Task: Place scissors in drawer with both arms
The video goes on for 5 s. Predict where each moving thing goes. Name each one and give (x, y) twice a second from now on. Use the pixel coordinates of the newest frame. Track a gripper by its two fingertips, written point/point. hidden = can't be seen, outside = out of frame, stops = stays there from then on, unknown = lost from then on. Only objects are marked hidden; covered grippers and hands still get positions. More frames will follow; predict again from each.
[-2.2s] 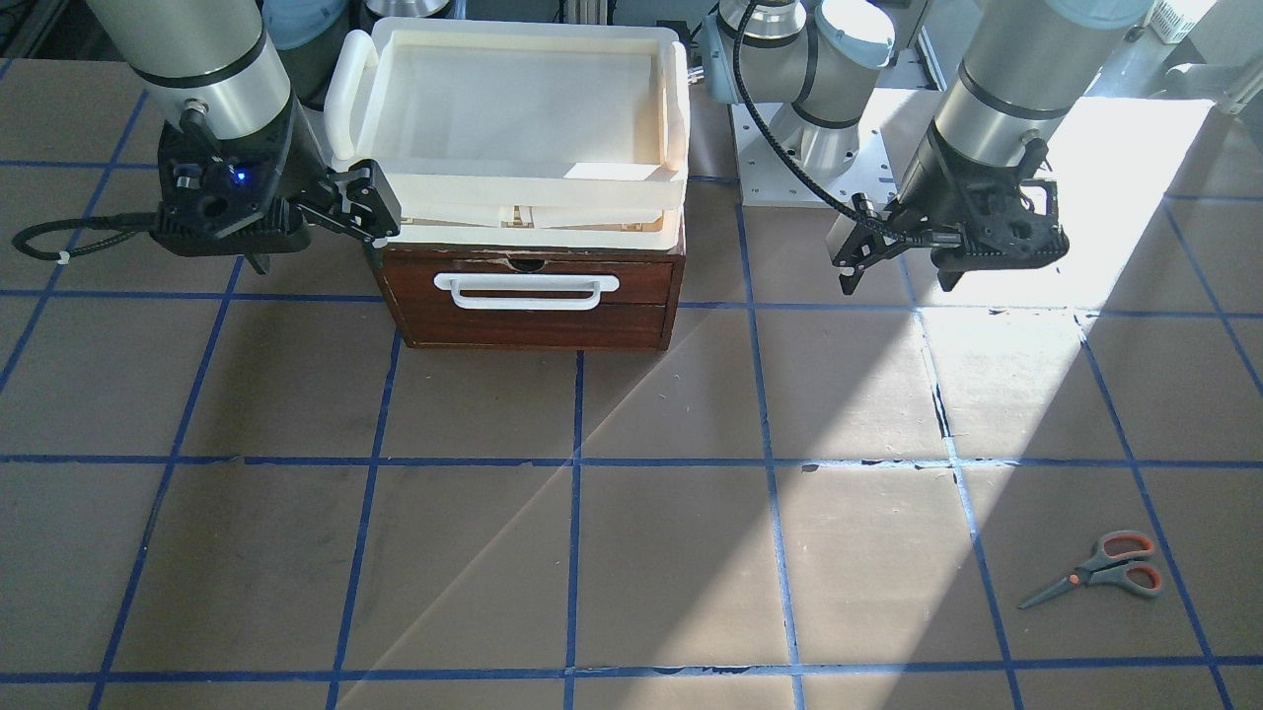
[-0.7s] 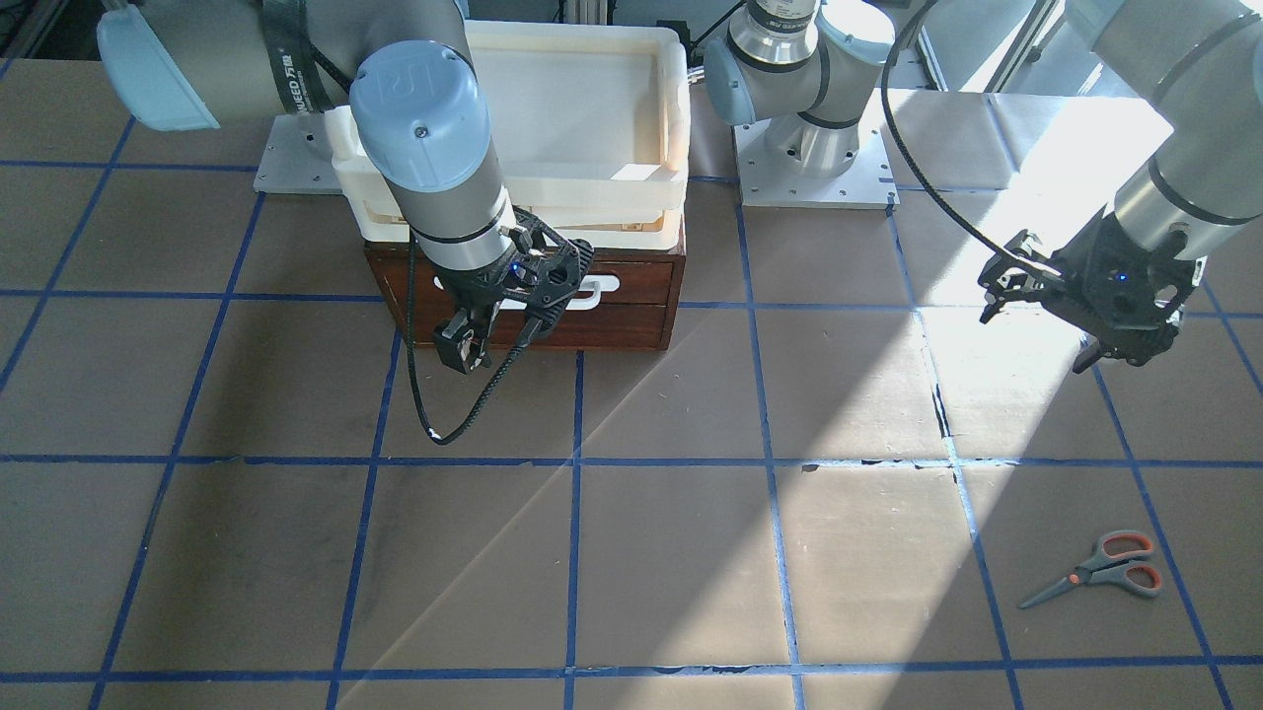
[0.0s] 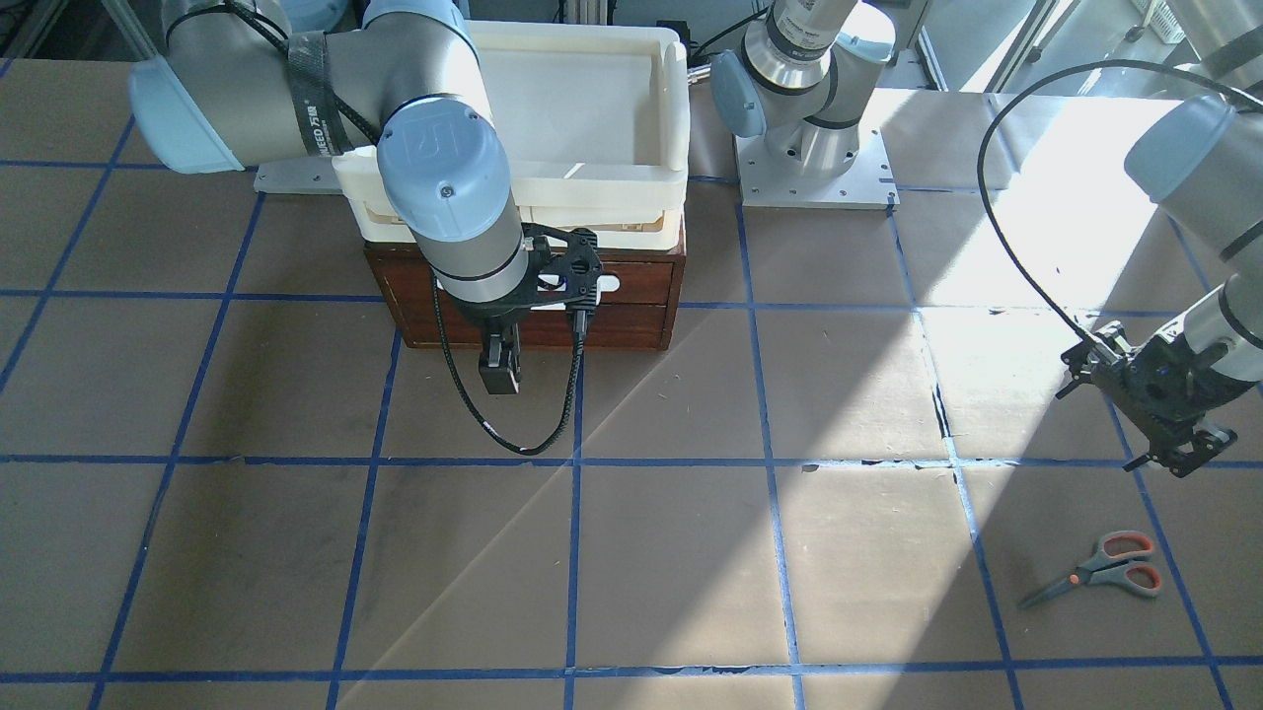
scissors with orange-grey handles: (1103, 572) (1103, 572) (1103, 572) (1103, 572) (1103, 572) (1103, 572) (1103, 572) (1103, 572) (1109, 568) (1117, 563) (1124, 558)
robot's left gripper: (1122, 462)/(1059, 398) (1123, 526)/(1071, 458) (1125, 561)/(1081, 492) (1118, 588)/(1075, 519) (1112, 601)/(1072, 534) (1103, 602)/(1069, 545) (1095, 602)/(1065, 551) (1096, 601)/(1068, 553) (1087, 589)/(1074, 566) (1096, 589)/(1082, 566) (1108, 573)/(1093, 550)
robot's right gripper: (516, 298)/(510, 374) (511, 296)/(519, 369) (515, 294)/(523, 369) (515, 285)/(522, 359) (517, 283)/(525, 356) (519, 285)/(527, 357) (519, 291)/(529, 363) (522, 303)/(532, 375) (521, 315)/(532, 388) (525, 331)/(536, 404) (529, 353)/(541, 428)

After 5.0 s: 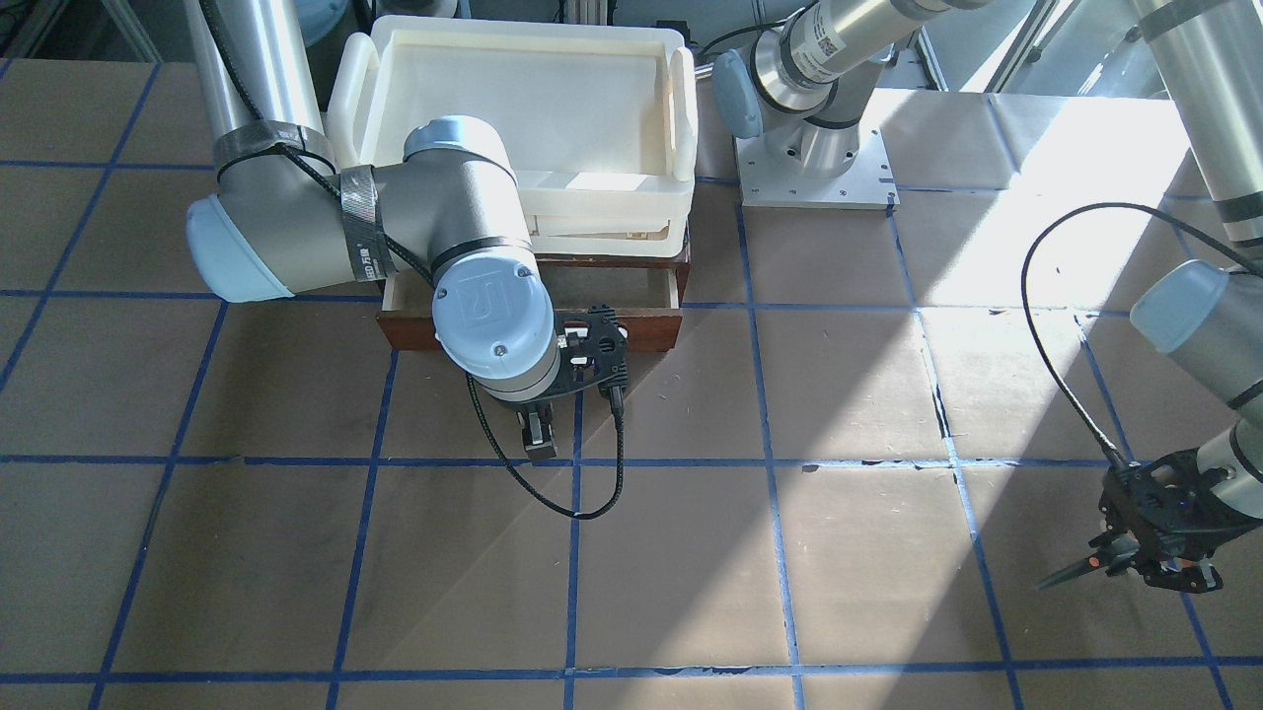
scissors with orange-grey handles: (1125, 558) (1111, 525) (1103, 519) (1096, 516) (1091, 515) (1089, 516) (1088, 517) (1083, 517) (1078, 518) (1066, 518) (961, 501)
wooden drawer with white handle: (529, 296) (525, 303) (525, 311) (525, 319) (525, 326) (525, 332) stops
robot's left gripper: (1108, 572)/(1094, 548) (1106, 539)/(1089, 513) (1084, 530)/(1067, 505) (1081, 530)/(1064, 504) (1077, 532)/(1060, 506) (1076, 533)/(1060, 507) (1076, 534)/(1060, 508) (1074, 534)/(1058, 508) (1072, 534)/(1056, 508) (1047, 534)/(1032, 507) (972, 528)/(959, 502)
robot's right gripper: (529, 354)/(541, 428) (527, 365)/(539, 440) (521, 384)/(533, 460) (525, 405)/(538, 482) (522, 416)/(534, 494) (521, 424)/(532, 503) (526, 437)/(537, 517) (527, 443)/(539, 522) (521, 423)/(531, 503) (496, 400)/(499, 485) (380, 342)/(365, 440)

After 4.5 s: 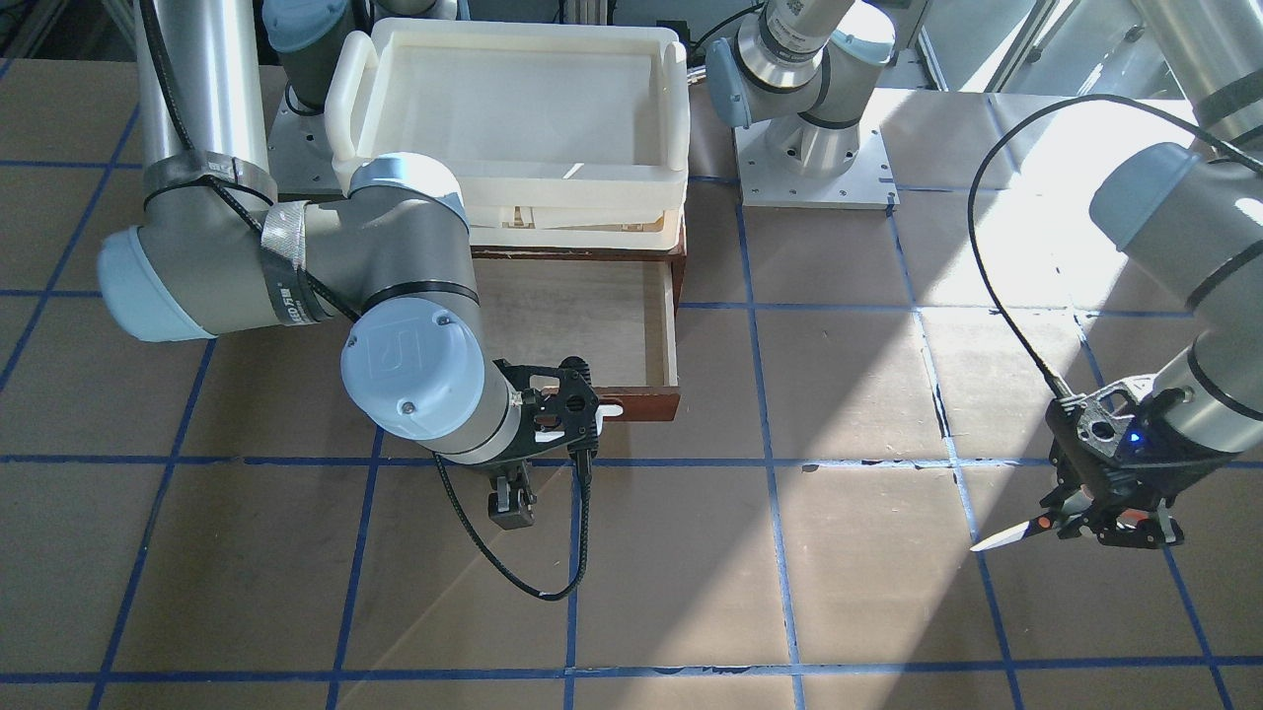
scissors with orange-grey handles: (1074, 519) (969, 503) (864, 485) (771, 434) (679, 384) (615, 348) (602, 344) (589, 340) (586, 345) (585, 353) (584, 359)
robot's left gripper: (1049, 534)/(1034, 508) (981, 530)/(967, 503) (848, 498)/(837, 471) (722, 439)/(715, 414) (644, 385)/(639, 361) (594, 358)/(592, 335) (574, 344)/(573, 322) (571, 349)/(570, 327) (572, 351)/(571, 325) (578, 358)/(571, 306) (631, 358)/(595, 308)
robot's right gripper: (500, 401)/(504, 487) (394, 351)/(381, 448) (243, 227)/(191, 322) (226, 202)/(124, 261) (193, 192)/(65, 208) (239, 179)/(120, 181) (244, 175)/(128, 172) (260, 182)/(144, 177) (282, 203)/(164, 193) (317, 206)/(200, 199) (331, 221)/(216, 218)

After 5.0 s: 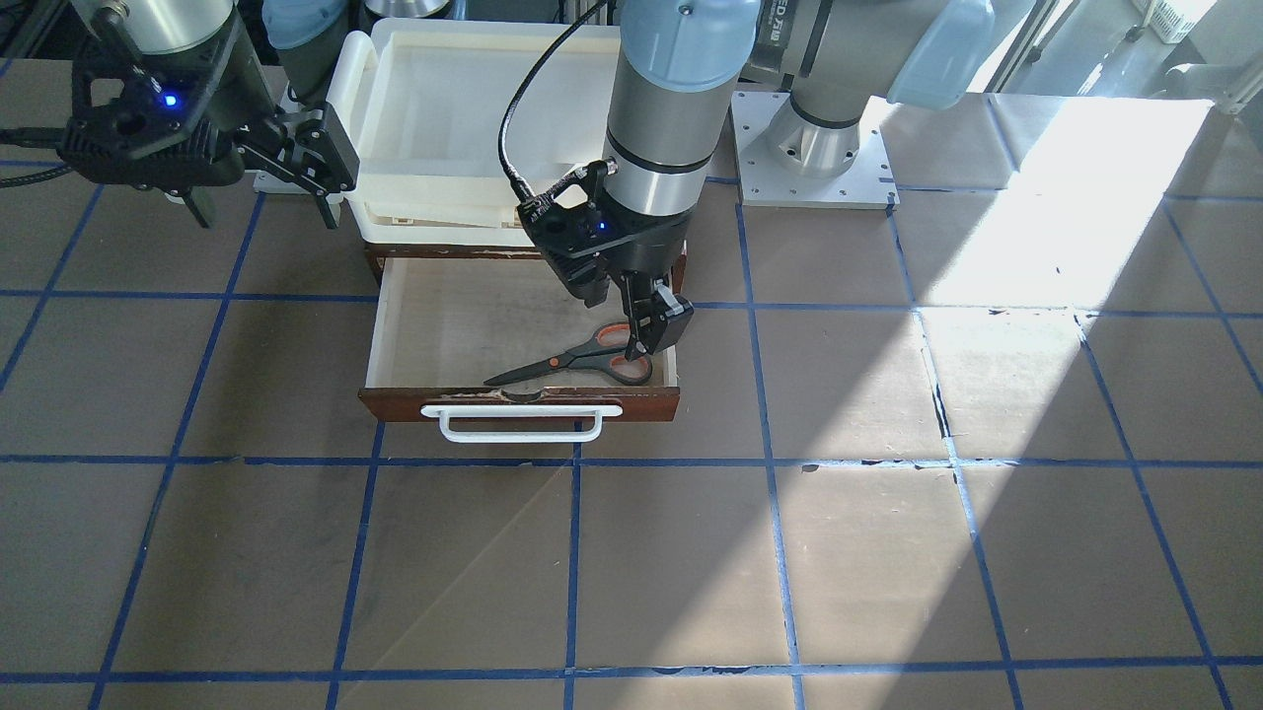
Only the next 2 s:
robot's left gripper: (635, 357)/(597, 308) (758, 349)/(665, 319) (885, 350)/(790, 353) (930, 338)/(839, 348) (914, 314)/(824, 322)
robot's right gripper: (332, 223)/(217, 220) (340, 235)/(228, 237) (352, 236)/(239, 240) stops

